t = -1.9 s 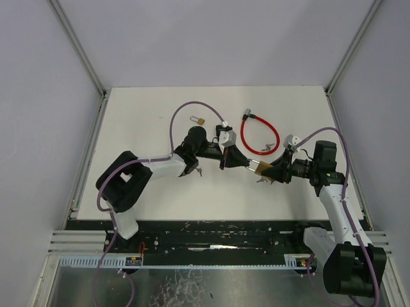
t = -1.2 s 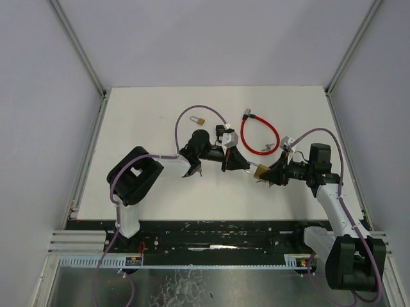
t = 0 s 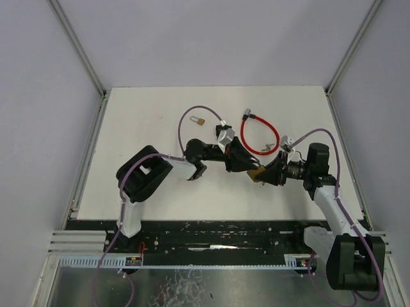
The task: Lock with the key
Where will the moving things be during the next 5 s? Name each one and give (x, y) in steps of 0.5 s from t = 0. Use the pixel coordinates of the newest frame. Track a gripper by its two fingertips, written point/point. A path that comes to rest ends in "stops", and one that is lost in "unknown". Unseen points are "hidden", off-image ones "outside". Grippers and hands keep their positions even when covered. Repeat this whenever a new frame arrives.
large brass padlock: (254, 171) (257, 164) (260, 156) (263, 148) (263, 148) (263, 148) (261, 150) (254, 154) (249, 158) (252, 158) (254, 157)
silver keys of the large padlock: (262, 184) (268, 178) hidden hidden hidden hidden (272, 167) (262, 168) (255, 175) stops
robot's left gripper: (260, 165)/(260, 167) (256, 164)/(254, 179) (241, 151)/(243, 168) (254, 153)/(256, 167) (262, 149)/(263, 157) (265, 143)/(265, 145) (265, 148)/(265, 148) (257, 151)/(257, 152) (252, 156)/(252, 157) (252, 162)/(252, 163) (253, 156)/(251, 166)
robot's right gripper: (255, 175)/(256, 173) (258, 169)/(259, 166) (261, 162)/(262, 159) (265, 152)/(267, 150) (266, 152)/(267, 149) (265, 152)/(266, 150) (265, 154)/(266, 151) (263, 155)/(267, 146) (255, 165)/(259, 153) (253, 167)/(253, 167) (257, 162)/(258, 161)

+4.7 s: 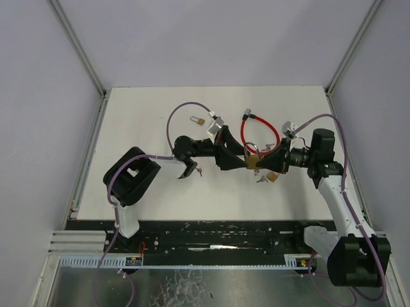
large brass padlock: (253, 157) (254, 158) (254, 159) (253, 164) (252, 165) (250, 167) (250, 171) (249, 175) (250, 174) (252, 172) (254, 171)
silver keys of the large padlock: (256, 173) (256, 174) (255, 176) (254, 178) (244, 177) (242, 179) (242, 182) (242, 185) (244, 185) (247, 185) (250, 185)
robot's left gripper: (251, 154)/(249, 163) (255, 159)/(254, 165) (255, 160)/(253, 166) (256, 163)/(256, 164) (253, 165)/(253, 167) (249, 178)/(249, 180) (249, 178)/(248, 179) (248, 178)/(248, 179) (249, 175)/(249, 181) (245, 158)/(245, 182) (256, 162)/(254, 180)
robot's right gripper: (256, 163)/(256, 162) (257, 163)/(257, 162) (256, 165)/(257, 164) (256, 167)/(256, 164) (266, 178)/(272, 154) (257, 179)/(258, 161) (253, 175)/(254, 174) (253, 175)/(254, 171) (254, 174)/(254, 173) (261, 169)/(261, 167) (261, 167)/(261, 166)

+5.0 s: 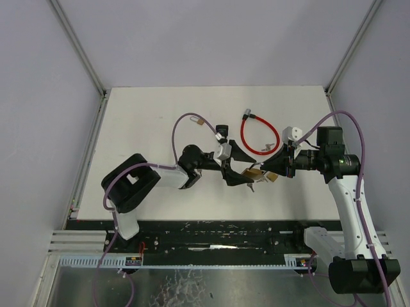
large brass padlock: (254, 171) (257, 170) (259, 176) (259, 191) (259, 191) (259, 190) (259, 190) (259, 190) (258, 190) stops
robot's left gripper: (257, 163)/(255, 180) (260, 175)/(260, 176) (260, 179)/(260, 181) (258, 196)/(258, 198) (258, 195)/(258, 197) (259, 195)/(259, 196) (259, 195)/(259, 197) (258, 195)/(259, 197) (257, 193)/(257, 195) stops
robot's right gripper: (261, 167)/(261, 165) (261, 166)/(261, 165) (268, 174)/(269, 172) (269, 191)/(269, 190) (268, 187)/(268, 186) (270, 188)/(270, 183) (269, 187)/(268, 185) (268, 187)/(268, 187) (265, 185)/(265, 185) (264, 187)/(264, 187) (262, 187)/(262, 187)

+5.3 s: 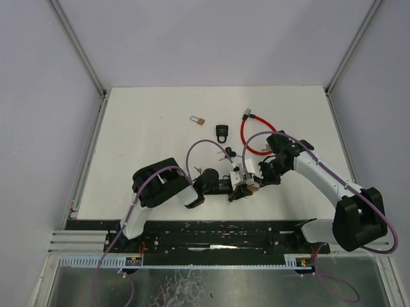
large brass padlock: (254, 187) (254, 188) (251, 182) (245, 171) (228, 152) (202, 134) (186, 125) (180, 126) (176, 131) (172, 136) (171, 137)
silver keys of the large padlock: (245, 197) (245, 199) (243, 195) (237, 187) (224, 169) (204, 149) (191, 135) (187, 134) (185, 137) (184, 139) (183, 140)
robot's left gripper: (253, 191)/(254, 193) (253, 191)/(253, 193) (251, 189)/(252, 191) (248, 179)/(249, 180) (233, 155)/(233, 155) (207, 137)/(208, 136) (190, 121)/(190, 119) (177, 138)/(180, 131) (172, 123)/(177, 113) (188, 112)/(203, 111) (180, 117)/(197, 128)
robot's right gripper: (259, 188)/(259, 188) (257, 193)/(255, 184) (266, 180)/(269, 161) (269, 176)/(277, 159) (269, 174)/(278, 157) (270, 174)/(278, 158) (269, 174)/(278, 157) (269, 175)/(278, 158) (269, 175)/(278, 158) (271, 174)/(281, 157) (281, 158)/(302, 142)

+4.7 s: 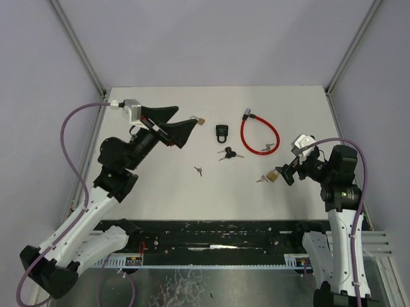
robot's left gripper: (183, 109)/(200, 120) (181, 113)/(198, 116) (161, 127)/(170, 111) (162, 143)/(164, 134) (171, 116)/(179, 107) (165, 120)/(181, 119) (168, 132)/(183, 133) (169, 132)/(182, 132) (170, 133)/(181, 134) stops

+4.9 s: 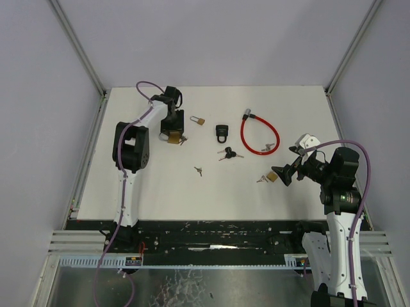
large brass padlock: (170, 137) (180, 125) (214, 143) (232, 156) (237, 159) (238, 159) (238, 159) (238, 159) (228, 156) (203, 149) (175, 139)
silver keys of the large padlock: (183, 140) (193, 127) (223, 147) (241, 164) (247, 169) (248, 169) (248, 170) (249, 170) (251, 172) (249, 176) (240, 175)
robot's left gripper: (171, 135)/(180, 135) (181, 123)/(190, 122) (212, 128)/(221, 130) (233, 155)/(242, 160) (238, 157)/(247, 163) (239, 157)/(248, 163) (239, 157)/(248, 163) (238, 157)/(247, 163) (225, 152)/(235, 156) (200, 138)/(208, 135) (176, 137)/(182, 129)
robot's right gripper: (272, 167)/(288, 149) (263, 177)/(272, 156) (257, 161)/(263, 143) (251, 167)/(256, 156) (249, 169)/(251, 163) (247, 170)/(249, 166) (248, 167)/(249, 166) (248, 167)/(248, 167) (252, 170)/(252, 170) (252, 174)/(252, 174) (245, 173)/(245, 173)

